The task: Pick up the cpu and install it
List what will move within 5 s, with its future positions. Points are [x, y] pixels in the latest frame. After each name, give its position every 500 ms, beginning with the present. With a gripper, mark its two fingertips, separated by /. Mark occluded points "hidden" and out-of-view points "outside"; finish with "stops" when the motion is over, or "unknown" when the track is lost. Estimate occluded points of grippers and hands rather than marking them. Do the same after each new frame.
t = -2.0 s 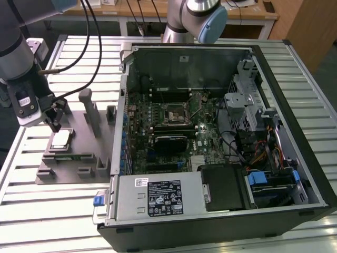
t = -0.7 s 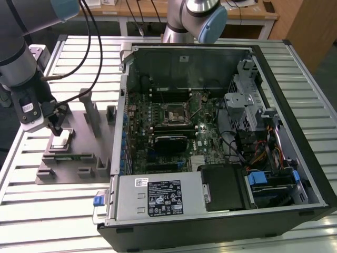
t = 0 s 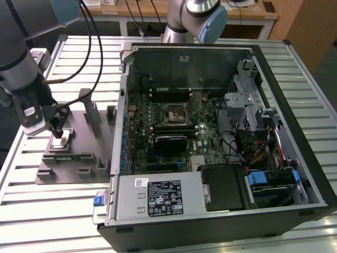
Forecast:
gripper: [32, 156]/[32, 156] [32, 156]/[32, 156] [34, 156]/[30, 156] [38, 156]/[27, 156] [41, 156]/[22, 156] [43, 156]/[21, 156] [44, 157]/[22, 157] [45, 158]/[23, 159] stops

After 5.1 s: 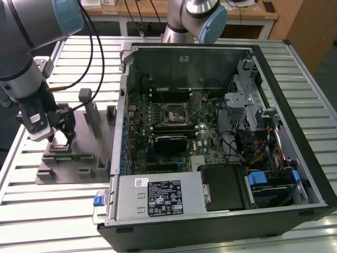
silver square CPU: [61, 139] [61, 138] [61, 138] [61, 138] [59, 135] [57, 132] [56, 130] [55, 127] [54, 125] [52, 123] [51, 121]
gripper: [45, 159]/[24, 160] [44, 159]/[25, 160] [43, 159]/[26, 160] [43, 159]/[26, 160] [42, 157]/[24, 158] [40, 154]/[22, 155] [39, 152]/[21, 153] [37, 150]/[19, 151] [36, 148]/[18, 149] [35, 146]/[17, 147] [34, 144]/[15, 145]

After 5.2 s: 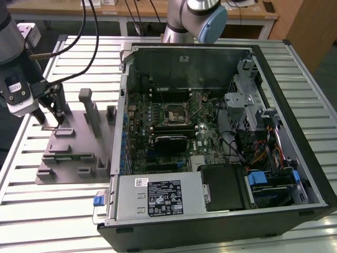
silver square CPU: [51, 120] [49, 117] [48, 114] [46, 111] [44, 106] [42, 103] [40, 100] [38, 97] [37, 95] [35, 90] [32, 85]
gripper: [33, 143]/[15, 144] [32, 141]/[13, 142] [30, 139]/[11, 140] [28, 135]/[9, 136] [26, 132]/[6, 133] [24, 128]/[4, 129] [22, 126]/[2, 127] [21, 124]/[0, 125] [19, 121]/outside [18, 119]/outside [15, 113]/outside

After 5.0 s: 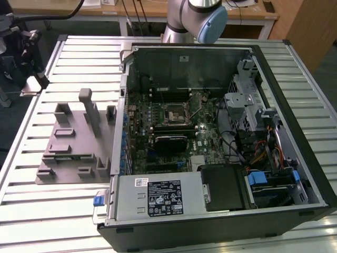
silver square CPU: [32, 85] [30, 81] [28, 78] [25, 73] [22, 68] [20, 63] [18, 61] [19, 61] [22, 61] [25, 61] [28, 61]
gripper: [15, 113]/outside [13, 110]/outside [11, 107]/outside [8, 103]/outside [5, 99]/outside [3, 95]/outside [1, 92]/outside [1, 92]/outside [4, 92]/outside [8, 91]/outside [11, 91]/outside

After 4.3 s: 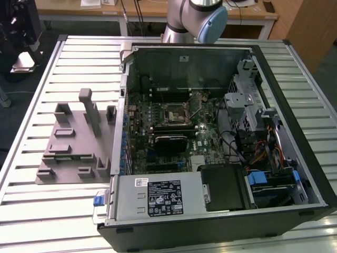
silver square CPU: [24, 61] [27, 61] [30, 61] [34, 61] [37, 61] [40, 61] [44, 61] [47, 60] [51, 60] [55, 60] [58, 60]
gripper: [7, 92]/outside [10, 91]/outside [13, 91]/outside [17, 91]/outside [20, 91]/outside [24, 91]/[1, 92] [28, 90]/[5, 92] [33, 90]/[9, 92] [37, 90]/[14, 92] [41, 90]/[18, 91] [45, 90]/[21, 91]

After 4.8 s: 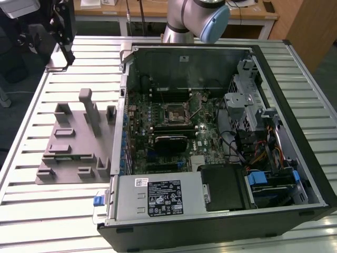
silver square CPU: [57, 60] [61, 60] [64, 60] [68, 60] [72, 60] [75, 60] [79, 60] [82, 60] [85, 60] [89, 60] [92, 60]
gripper: [43, 90]/[20, 91] [47, 90]/[24, 91] [51, 89]/[28, 91] [56, 89]/[33, 91] [60, 89]/[37, 91] [64, 89]/[41, 90] [67, 89]/[44, 90] [70, 88]/[47, 90] [74, 88]/[51, 90] [79, 88]/[56, 90] [83, 88]/[60, 89]

